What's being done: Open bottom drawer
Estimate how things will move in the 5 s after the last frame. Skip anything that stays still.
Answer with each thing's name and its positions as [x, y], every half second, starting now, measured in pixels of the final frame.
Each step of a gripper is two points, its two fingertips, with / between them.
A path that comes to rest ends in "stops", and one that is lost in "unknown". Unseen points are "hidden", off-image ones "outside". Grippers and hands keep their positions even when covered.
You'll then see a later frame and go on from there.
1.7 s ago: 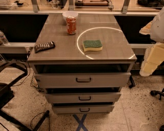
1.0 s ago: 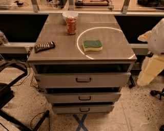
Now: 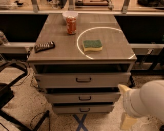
robot gripper with yellow fingers: [119, 86]/[124, 129] [121, 88]/[127, 130] [117, 95]/[123, 130] [110, 107]/[116, 130] [109, 110]/[113, 130] [109, 110]/[113, 130] [105, 108]/[107, 130] [99, 106]/[101, 130] [94, 107]/[95, 130] [91, 108]/[93, 130] [89, 108]/[90, 130]

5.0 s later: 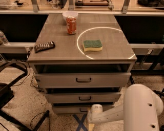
robot gripper with yellow fingers: [89, 108]/[90, 130] [85, 109]/[87, 130] [81, 110]/[84, 130] [81, 112]/[82, 123] [82, 115]/[82, 118] [82, 115]/[82, 118] [81, 114]/[82, 122] [81, 112]/[83, 127] [81, 109]/[85, 130] [83, 108]/[87, 130] [85, 108]/[88, 124]

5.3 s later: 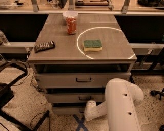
grey drawer with black handle: [83, 109] [83, 111] [83, 112] [83, 113] stops
robot gripper with yellow fingers: [85, 110]/[87, 119] [86, 112]/[86, 116] [86, 113]/[87, 116] [87, 116]/[88, 118] [88, 117]/[88, 120] [88, 117]/[88, 120] [88, 117]/[88, 120] [88, 117]/[89, 120] [88, 117]/[89, 120] [93, 114]/[94, 117] [100, 111]/[101, 113]

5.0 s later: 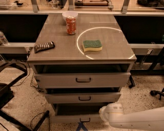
robot gripper with yellow fingers: [100, 111]/[101, 113] [103, 106]/[104, 109] [104, 105]/[104, 108] [101, 107]/[102, 110] [100, 108]/[101, 111] [99, 109]/[100, 111] [98, 109]/[98, 112] [98, 109]/[98, 112] [99, 113]/[100, 116] [100, 117]/[101, 120] [100, 116]/[100, 118]

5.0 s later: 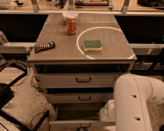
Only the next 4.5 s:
grey drawer with black handle: [84, 116] [84, 116] [84, 116] [84, 116] [84, 117] [84, 120] [84, 123] stops
robot gripper with yellow fingers: [100, 116]/[100, 118] [97, 109]/[97, 111] [96, 108]/[97, 110] [97, 111]/[97, 113] [99, 118]/[100, 120] [102, 124]/[103, 126] [107, 129]/[107, 130] [105, 128]/[106, 130] stops

